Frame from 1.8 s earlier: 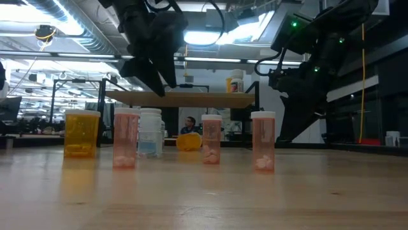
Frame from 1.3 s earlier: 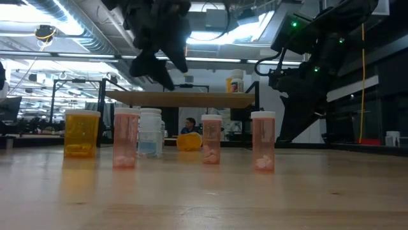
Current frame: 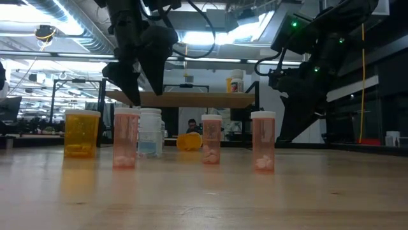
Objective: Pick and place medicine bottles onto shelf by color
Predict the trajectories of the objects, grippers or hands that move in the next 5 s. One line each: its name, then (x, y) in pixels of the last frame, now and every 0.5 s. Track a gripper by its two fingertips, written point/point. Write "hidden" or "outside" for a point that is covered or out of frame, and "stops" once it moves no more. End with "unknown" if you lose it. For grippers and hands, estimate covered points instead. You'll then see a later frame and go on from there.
white bottle with blue label: (150, 132) (150, 132) (150, 132) (151, 132) (153, 131) (154, 131) (157, 112) (162, 65) (150, 58) (145, 72) (148, 77)
robot's left gripper: (139, 106)/(159, 95) (140, 106)/(160, 95) (140, 106)/(160, 95) (140, 106)/(160, 95) (143, 114)/(164, 107) (144, 123)/(162, 119) (150, 103)/(162, 97) (159, 54)/(167, 45) (138, 49)/(147, 45) (142, 76)/(151, 75) (147, 72)/(158, 70)

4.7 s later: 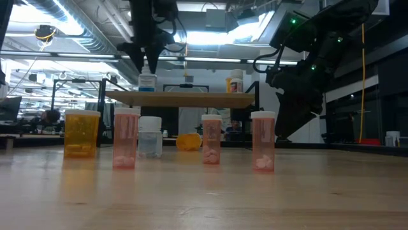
large amber pill bottle: (82, 134) (82, 134) (82, 134) (82, 134) (82, 134) (82, 134) (82, 134) (82, 134) (82, 134) (88, 136) (103, 142)
robot's left gripper: (144, 76)/(153, 75) (153, 61)/(164, 58) (164, 29)/(174, 21) (149, 7)/outside (128, 24)/(132, 16) (99, 67)/(98, 62) (91, 91)/(80, 89) (94, 93)/(78, 92) (95, 95)/(80, 94) (84, 117)/(69, 119) (91, 119)/(78, 122)

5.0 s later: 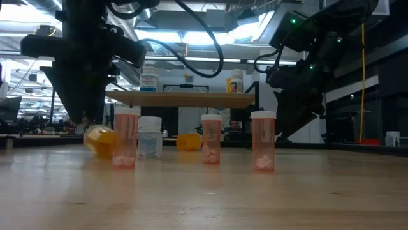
robot's left gripper: (91, 119)/(78, 122) (86, 117)/(77, 122) (90, 116)/(83, 121) (98, 117)/(93, 122) (102, 119)/(102, 124) (97, 113)/(83, 114) (89, 64)/(87, 56) (81, 52)/(75, 41) (85, 53)/(79, 43) stops
robot's right gripper: (274, 135)/(283, 138) (274, 135)/(283, 138) (274, 135)/(283, 138) (274, 135)/(283, 138) (274, 135)/(283, 138) (274, 135)/(283, 138) (271, 133)/(280, 137) (260, 125)/(271, 132) (254, 118)/(266, 130) (317, 22)/(326, 38) outside

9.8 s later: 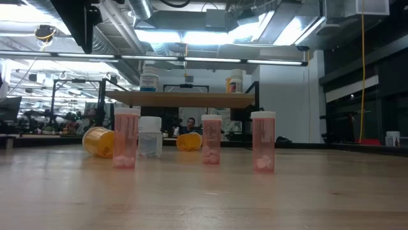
bottle with green label: hidden hidden hidden hidden hidden hidden (209, 11) (211, 35) (213, 58) (214, 72) (215, 73)
robot's left gripper: (90, 53)/(84, 46) (90, 53)/(84, 46) (90, 53)/(84, 46) (90, 53)/(84, 46) (90, 53)/(84, 46) (90, 53)/(84, 46) (92, 53)/(85, 46) (95, 52)/(88, 45) (97, 52)/(91, 43) stops
robot's right gripper: outside outside outside outside outside outside/(292, 15) outside/(224, 9) (204, 51)/(211, 59) (216, 58)/(224, 65) stops

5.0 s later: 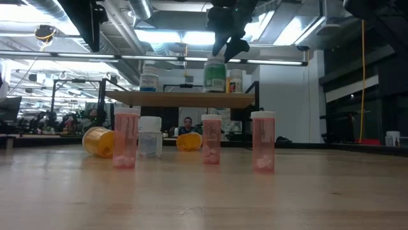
pink pill bottle: (212, 139) (212, 139) (212, 139) (212, 139) (212, 139) (212, 139) (212, 139) (212, 139) (210, 130) hidden hidden
robot's left gripper: (98, 52)/(91, 43) (98, 52)/(91, 43) (93, 52)/(88, 43) (58, 55)/(40, 45) (62, 63)/(46, 58) (23, 52)/(1, 45) (29, 37)/(16, 26) (35, 37)/(22, 26) (36, 36)/(23, 25) (41, 36)/(29, 26) (43, 36)/(31, 26)
robot's right gripper: (213, 56)/(222, 65) (211, 35)/(219, 47) (240, 0)/(242, 18) (232, 60)/(237, 73) (209, 91)/(215, 102) (210, 98)/(216, 105) (202, 104)/(210, 109) (206, 127)/(213, 127) (206, 124)/(210, 125) (180, 42)/(183, 46) (191, 31)/(194, 33)

